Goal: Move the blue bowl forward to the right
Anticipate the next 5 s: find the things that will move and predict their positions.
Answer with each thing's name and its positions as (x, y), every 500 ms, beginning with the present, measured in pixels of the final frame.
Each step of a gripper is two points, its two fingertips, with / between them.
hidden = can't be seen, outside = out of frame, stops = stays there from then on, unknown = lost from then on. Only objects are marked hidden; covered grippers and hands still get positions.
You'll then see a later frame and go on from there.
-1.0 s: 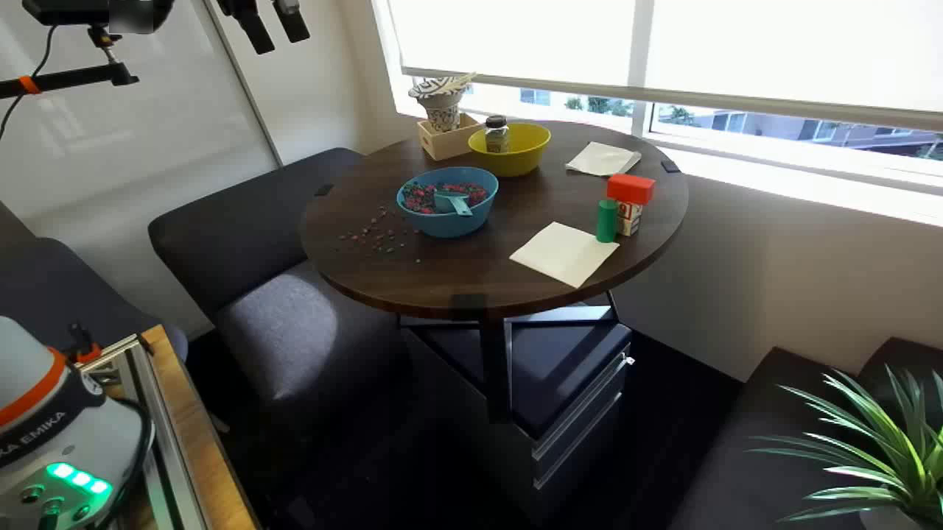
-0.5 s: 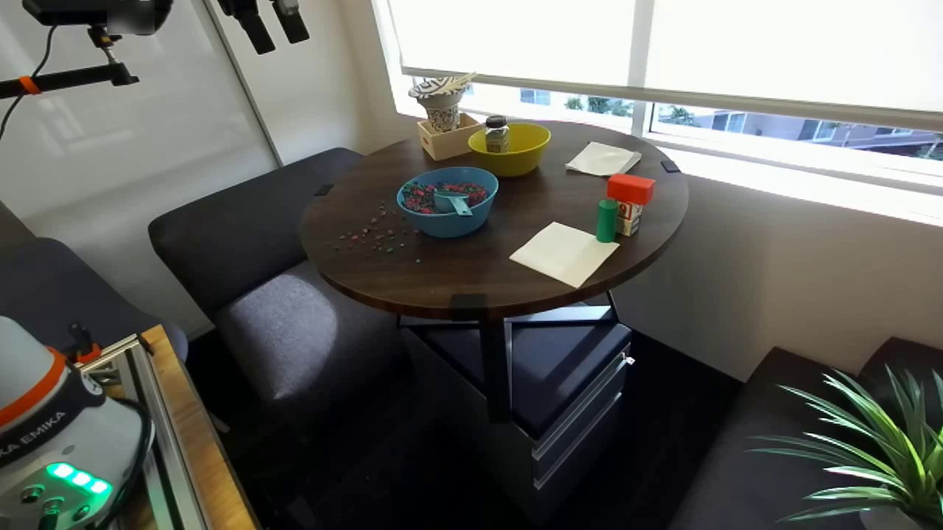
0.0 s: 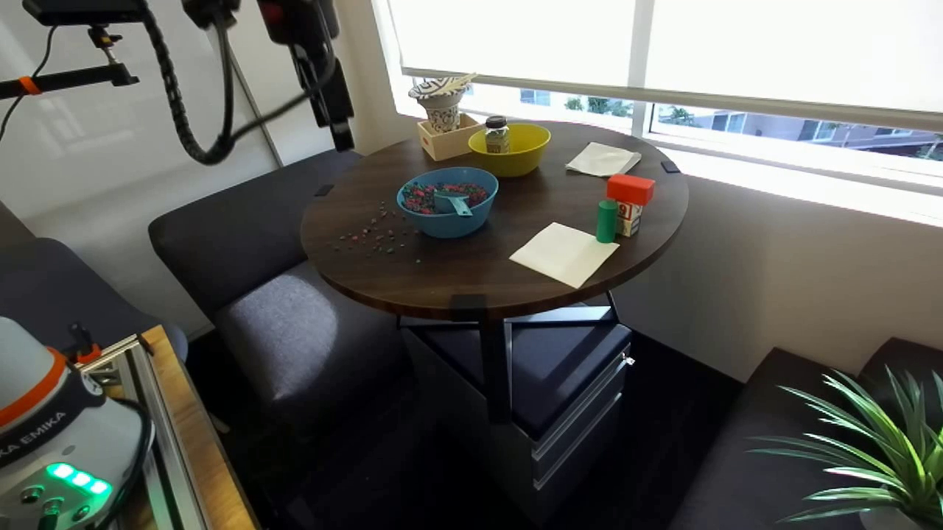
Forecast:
blue bowl: (448, 202) (448, 202) (448, 202) (448, 202) (448, 202) (449, 200) (453, 198) (459, 196) (466, 194) (476, 189) (485, 191)
gripper: (345, 149)/(326, 128) (357, 221)/(348, 187) (365, 227)/(369, 186) (401, 236)/(415, 208) (417, 227)/(433, 203) (426, 226)/(430, 219) (429, 217)/(432, 212) (436, 202)/(438, 197) (437, 200)/(439, 195) (447, 193)/(449, 188) (450, 199)/(453, 194)

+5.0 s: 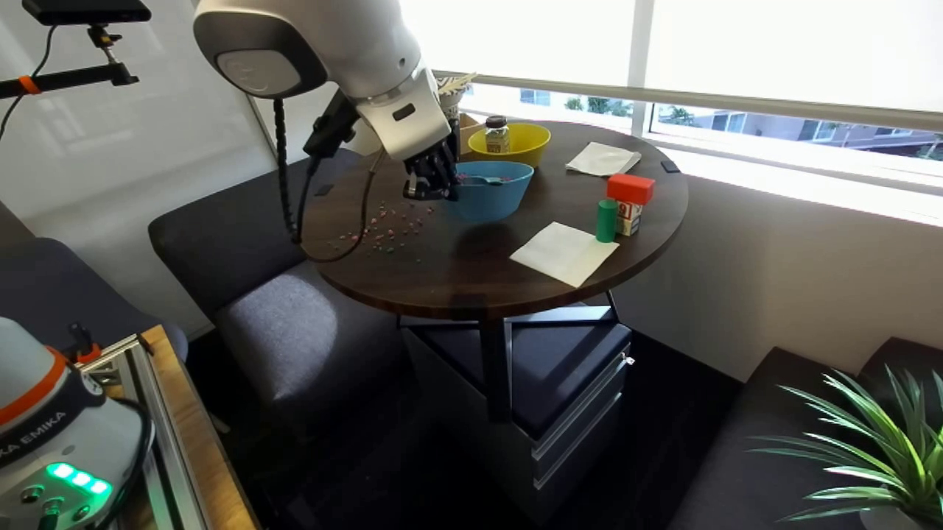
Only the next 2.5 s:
blue bowl: (485, 191) (512, 187) (564, 160) (571, 166) (578, 172) (582, 175)
gripper: (450, 199)/(453, 194) (472, 196)/(475, 191) (521, 170)/(524, 165) (537, 164)/(540, 159) (543, 176)/(546, 172) (538, 180)/(553, 157)

